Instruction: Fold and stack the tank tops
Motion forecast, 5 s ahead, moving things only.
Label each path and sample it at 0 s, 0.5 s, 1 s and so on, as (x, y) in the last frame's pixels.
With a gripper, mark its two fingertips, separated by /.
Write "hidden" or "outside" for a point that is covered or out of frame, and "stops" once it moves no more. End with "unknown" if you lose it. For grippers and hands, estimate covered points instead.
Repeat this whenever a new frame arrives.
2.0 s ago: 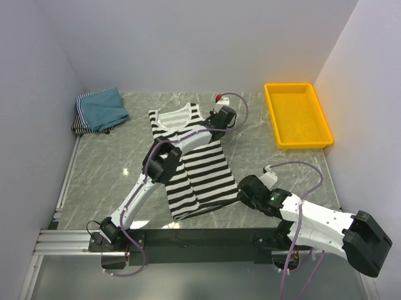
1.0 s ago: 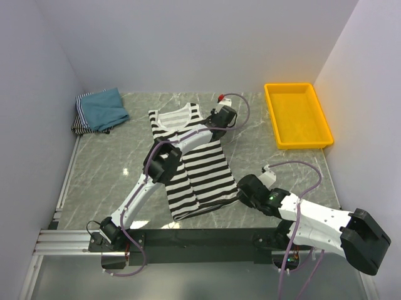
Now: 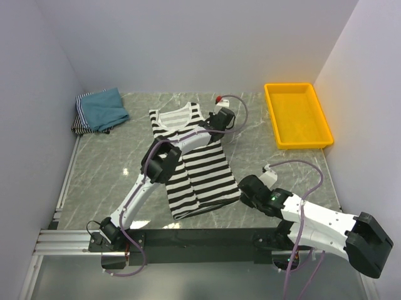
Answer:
black-and-white wide-striped tank top: (193, 162) (189, 161) (184, 161) (182, 162) (180, 163) (179, 163) (177, 164) stops
robot's left gripper: (216, 125)/(216, 125) (206, 119)/(206, 119) (192, 123)/(192, 123) (182, 128)/(182, 128) (175, 128)/(175, 128) (174, 128)/(174, 128) (173, 130)/(173, 130) (170, 129)/(175, 127) (184, 137)/(186, 137) (188, 180)/(188, 180) (194, 191)/(194, 191)
robot's right gripper: (242, 196)/(242, 196) (231, 193)/(231, 193) (218, 197)/(218, 197) (205, 202)/(205, 202) (203, 204)/(203, 204) (199, 207)/(199, 207) (193, 211)/(193, 211) (187, 209)/(194, 208) (202, 200)/(207, 200) (203, 210)/(207, 210) (197, 212)/(206, 212)

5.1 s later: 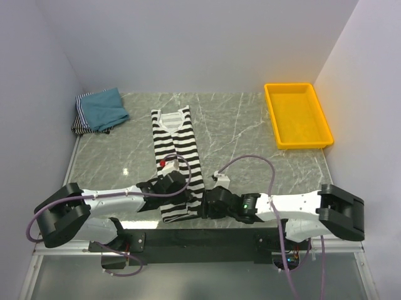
black-and-white wide-striped tank top: (178, 166) (178, 166) (178, 166) (178, 166) (180, 170) (185, 181) (186, 167) (185, 160) (185, 157) stops
robot's left gripper: (192, 196)/(192, 196) (185, 204)/(185, 204) (163, 209)/(169, 204) (156, 221)/(164, 214) (165, 219)/(165, 219) (163, 230)/(163, 230) (166, 198)/(166, 198) (166, 166)/(166, 166) (169, 154)/(169, 154) (163, 145)/(171, 138) (171, 165)/(173, 163)
robot's right gripper: (198, 212)/(207, 211) (201, 209)/(211, 208) (200, 210)/(210, 210) (197, 211)/(205, 211) (201, 212)/(201, 212) (205, 233)/(205, 233) (206, 197)/(206, 197) (204, 170)/(204, 170) (201, 160)/(201, 160) (200, 149)/(206, 150) (194, 157)/(198, 157)

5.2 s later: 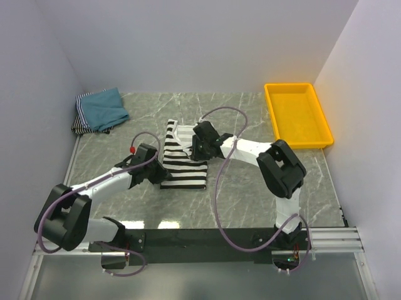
black-and-white wide-striped tank top: (185, 156) (185, 156) (185, 156) (185, 156) (185, 156) (185, 156) (185, 156) (185, 156) (185, 158) (186, 173) (191, 178)
robot's left gripper: (170, 177)/(171, 175) (169, 182)/(171, 180) (167, 181)/(174, 175) (156, 191)/(165, 185) (156, 194)/(165, 187) (158, 191)/(166, 186) (159, 190)/(166, 185) (160, 190)/(166, 185) (163, 188)/(163, 188) (163, 206)/(163, 206) (160, 197)/(160, 197)
robot's right gripper: (192, 158)/(196, 158) (198, 151)/(202, 152) (202, 159)/(207, 160) (202, 187)/(210, 188) (200, 188)/(208, 190) (202, 188)/(207, 190) (202, 188)/(208, 190) (200, 187)/(206, 189) (203, 190)/(203, 190) (201, 205)/(201, 205) (201, 208)/(201, 208)

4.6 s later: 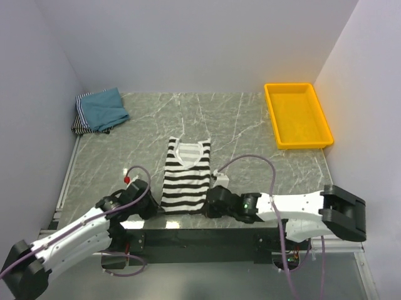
black-and-white wide-striped tank top: (187, 178) (193, 178) (195, 171) (195, 162) (199, 156) (200, 155) (199, 156) (200, 157) (202, 159) (205, 161) (207, 164)
robot's left gripper: (163, 210)/(163, 210) (160, 191)/(160, 191) (174, 156)/(174, 156) (186, 138)/(186, 138) (193, 133)/(195, 132) (184, 119)/(189, 115) (192, 151)/(193, 150) (194, 160)/(197, 157) (192, 160)/(196, 157) (189, 159)/(193, 155) (181, 158)/(191, 149)
robot's right gripper: (201, 211)/(201, 211) (201, 202)/(201, 202) (215, 169)/(215, 169) (220, 158)/(220, 158) (224, 153)/(225, 153) (225, 142)/(231, 144) (204, 165)/(210, 166) (207, 166)/(213, 167) (198, 145)/(203, 147) (210, 144)/(215, 147) (215, 156)/(219, 159)

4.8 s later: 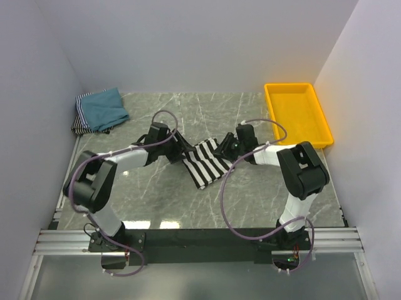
black-and-white wide-striped tank top: (207, 163) (207, 165) (207, 166) (207, 167) (186, 138) (155, 117) (136, 108) (123, 102) (114, 96) (112, 91) (109, 96)
robot's left gripper: (185, 157)/(194, 149) (178, 176)/(187, 166) (189, 176)/(196, 168) (195, 171)/(197, 169) (176, 141)/(176, 140) (140, 114)/(141, 114) (124, 106)/(125, 106) (113, 100)/(114, 100) (102, 95)/(102, 95) (106, 88)/(107, 88) (102, 91)/(103, 90)
robot's right gripper: (214, 152)/(218, 155) (216, 160)/(220, 164) (216, 161)/(219, 164) (216, 161)/(219, 164) (210, 146)/(218, 151) (208, 154)/(217, 157) (203, 155)/(212, 157) stops

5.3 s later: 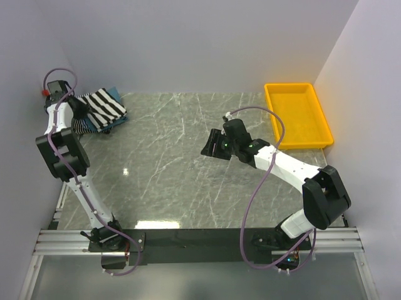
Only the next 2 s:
robot's left gripper: (90, 114)/(92, 112) (84, 115)/(91, 103) (86, 115)/(96, 102) (161, 140)/(176, 134) unknown
robot's right gripper: (202, 153)/(211, 155) (201, 154)/(211, 156) (199, 155)/(209, 157) (207, 149)/(218, 150) unknown

